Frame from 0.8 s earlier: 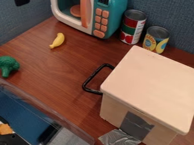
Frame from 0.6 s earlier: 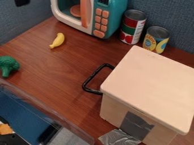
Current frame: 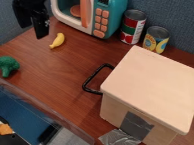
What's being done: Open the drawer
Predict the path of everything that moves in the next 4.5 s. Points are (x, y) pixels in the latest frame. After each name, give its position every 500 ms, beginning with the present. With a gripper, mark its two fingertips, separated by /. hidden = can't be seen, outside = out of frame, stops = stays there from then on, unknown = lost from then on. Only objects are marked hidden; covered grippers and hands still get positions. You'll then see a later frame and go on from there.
wooden drawer with red front and black handle: (140, 95) (140, 95) (140, 95) (140, 95) (140, 95) (125, 86) (108, 77) (102, 75) (96, 75) (96, 75)
black robot gripper: (26, 26)/(43, 37) (56, 46)/(74, 56) (72, 62)/(91, 72) (82, 74)/(102, 84) (87, 83)/(94, 87) (72, 71)/(79, 74) (58, 62)/(64, 64) (51, 61)/(57, 64) (43, 61)/(51, 64) (39, 47)/(54, 57)

